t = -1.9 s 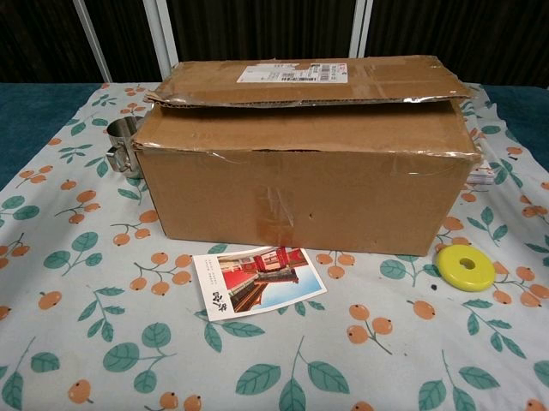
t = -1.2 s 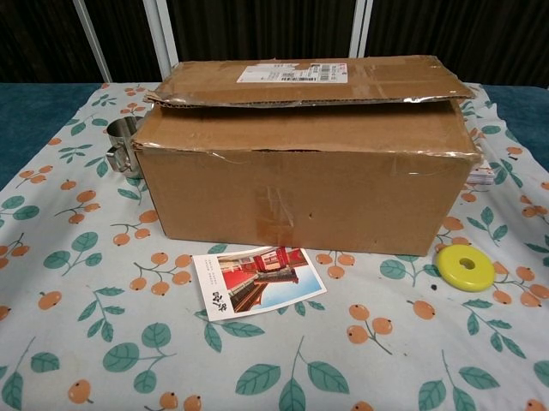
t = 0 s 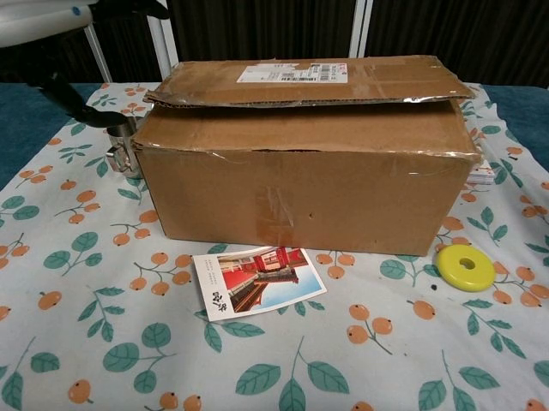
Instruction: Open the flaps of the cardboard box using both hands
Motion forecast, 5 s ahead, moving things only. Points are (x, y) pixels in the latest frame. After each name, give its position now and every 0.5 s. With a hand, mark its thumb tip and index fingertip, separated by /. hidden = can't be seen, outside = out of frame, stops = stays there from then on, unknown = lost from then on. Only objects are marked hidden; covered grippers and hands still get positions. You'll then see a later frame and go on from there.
brown cardboard box: (305, 152) (305, 152) (306, 137) (306, 131) (306, 144) (306, 152) stops
left robot hand: (125, 119)/(167, 15) (190, 119)/(232, 35) (216, 50)/(247, 10) outside outside outside outside outside outside outside outside
right robot hand: outside outside outside outside outside outside outside outside outside (377, 48)/(357, 51) (379, 55)/(361, 62)

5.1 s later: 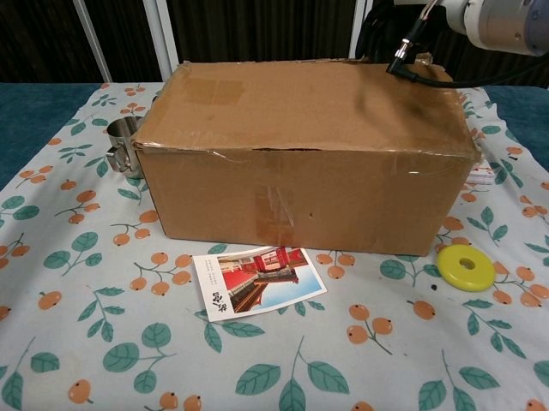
brown cardboard box: (306, 152) (308, 152) (309, 139) (304, 130) (286, 133) (279, 134) (274, 138) (274, 197) stops
right robot hand: (379, 57)/(362, 65) (386, 56)/(367, 67) (373, 18)/(357, 29) outside outside outside outside (304, 31)/(257, 38) outside outside outside

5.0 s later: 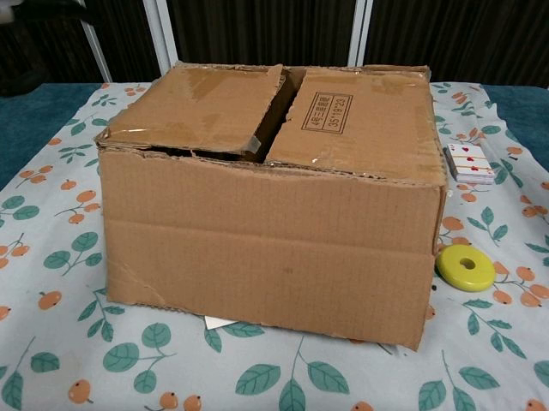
brown cardboard box: (274, 197) (274, 197) (274, 197) (270, 198) (262, 197) (253, 192) (238, 180) (224, 162) (221, 157) stops
left robot hand: (45, 74)/(97, 21) (198, 63)/(248, 61) (274, 85)/(312, 109) (277, 103)/(294, 132) (270, 85)/(272, 118) (243, 37)/(243, 74) (214, 3)/(214, 38) outside outside outside outside

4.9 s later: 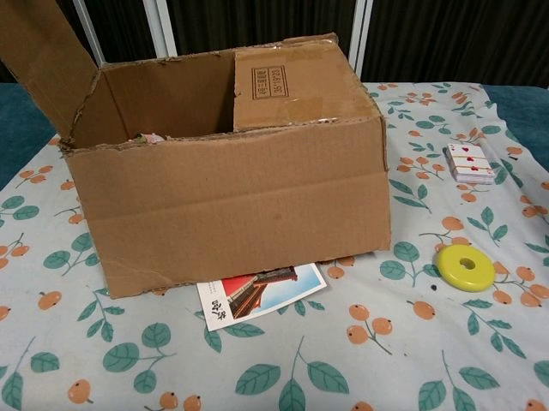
brown cardboard box: (216, 156) (220, 163) (220, 163) (220, 163) (220, 163) (220, 163) (220, 163) (220, 163) (220, 163) (220, 161) (238, 152)
right robot hand: outside outside outside outside outside (181, 40)/(171, 85) (175, 70)/(179, 116) (204, 106)/(215, 134) (235, 97)/(253, 123) (238, 60)/(259, 92) (285, 23)/(298, 50)

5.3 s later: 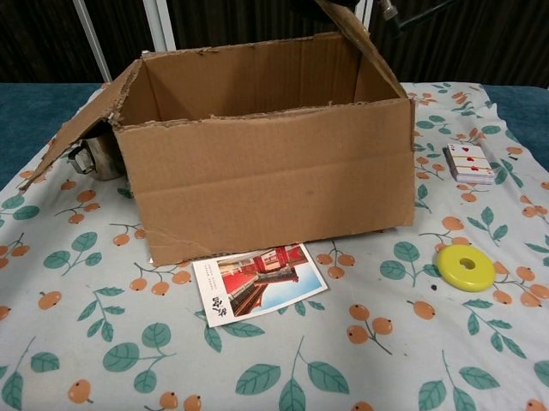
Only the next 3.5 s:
brown cardboard box: (256, 143) (283, 139) (290, 137) (300, 134) (309, 130) (311, 127) (307, 130) (305, 131)
right robot hand: (330, 0)/(335, 21) (377, 0)/(374, 12) outside outside outside outside outside outside

